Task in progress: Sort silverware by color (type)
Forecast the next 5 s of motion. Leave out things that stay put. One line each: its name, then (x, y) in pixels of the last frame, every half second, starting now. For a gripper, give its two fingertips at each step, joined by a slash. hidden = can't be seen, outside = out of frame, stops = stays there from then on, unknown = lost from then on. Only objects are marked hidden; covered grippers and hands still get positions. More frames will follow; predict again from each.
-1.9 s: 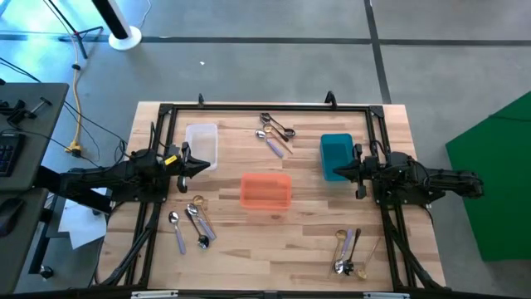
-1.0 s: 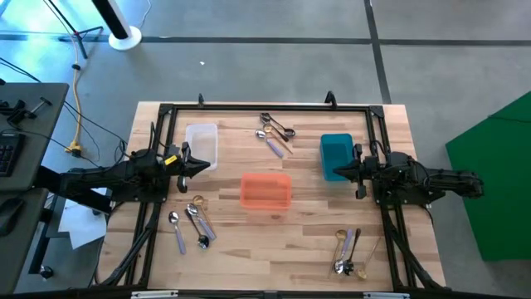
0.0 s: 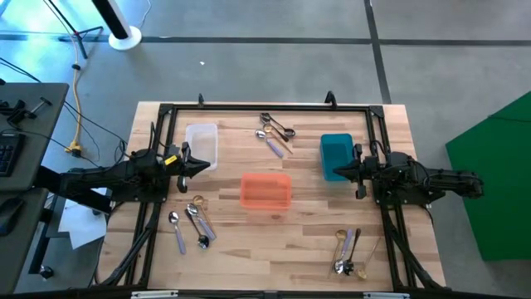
robot's left gripper: (210, 165)/(210, 165) (210, 165)/(210, 165) (210, 165)/(210, 165) (210, 165)/(210, 165) (210, 165)/(210, 165) (210, 165)/(210, 165) (210, 164)/(210, 164) (202, 134)/(202, 134) (236, 140)/(236, 140) stops
robot's right gripper: (333, 171)/(333, 171) (333, 171)/(333, 171) (333, 171)/(333, 171) (351, 148)/(351, 148) (350, 128)/(350, 128) (303, 141)/(303, 141) (297, 153)/(297, 153) (297, 150)/(297, 149) (293, 145)/(293, 145) (282, 146)/(282, 146) (282, 147)/(282, 147)

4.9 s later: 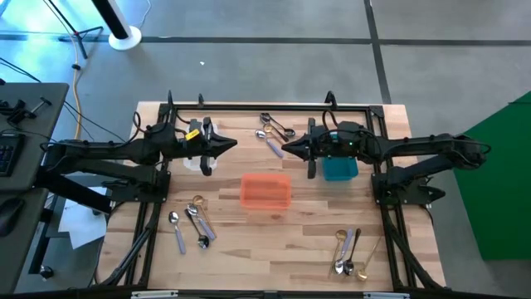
robot's right gripper: (282, 147)/(282, 147) (282, 147)/(282, 147) (285, 128)/(285, 128) (294, 128)/(296, 128) (290, 130)/(297, 130) (291, 130)/(299, 131) (289, 132)/(296, 134) (289, 134)/(296, 135) (292, 134)/(293, 134) (294, 132)/(294, 132) (302, 124)/(302, 124)

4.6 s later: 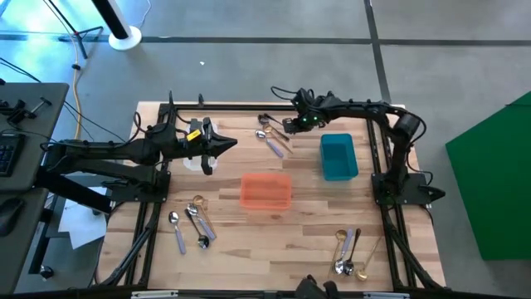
black spoon: (280, 124) (279, 132) (278, 140) (273, 142) stops
robot's left gripper: (238, 142)/(238, 142) (238, 142)/(238, 142) (238, 140)/(238, 140) (238, 140)/(238, 140) (238, 141)/(238, 145) (247, 139)/(248, 149) (259, 142)/(260, 152) (258, 143)/(259, 150) (259, 142)/(260, 146) stops
robot's right gripper: (294, 130)/(294, 130) (305, 123)/(305, 123) (304, 139)/(304, 139) (297, 139)/(297, 139) stops

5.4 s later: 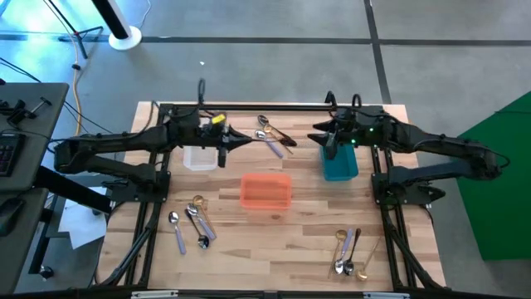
black spoon: (271, 141) (258, 138) (250, 135) (248, 133) (239, 132) (227, 131) (204, 131) (200, 128) (196, 131) (197, 137) (199, 142)
robot's left gripper: (250, 139)/(250, 139) (228, 136)/(228, 136) (227, 135)/(227, 135) (227, 135)/(227, 135) (227, 135)/(227, 135) (208, 136)/(208, 136) (192, 138)/(192, 138) (189, 136)/(189, 136) (186, 143)/(186, 143) (186, 143)/(186, 143) (190, 146)/(190, 146)
robot's right gripper: (309, 134)/(313, 126) (308, 143)/(309, 133) (306, 152)/(306, 141) (305, 149)/(306, 138) stops

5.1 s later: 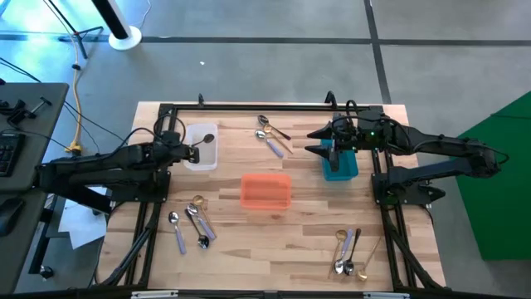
black spoon: (199, 143) (200, 144) (200, 147) (201, 150) stops
robot's left gripper: (190, 146)/(190, 146) (191, 149)/(192, 149) (193, 156)/(194, 157) (193, 162)/(193, 162) (193, 163)/(193, 163) (192, 163)/(194, 164) (191, 162)/(195, 164) (190, 162)/(196, 164) (195, 158)/(201, 161) (203, 134)/(208, 138) (205, 121)/(207, 128)

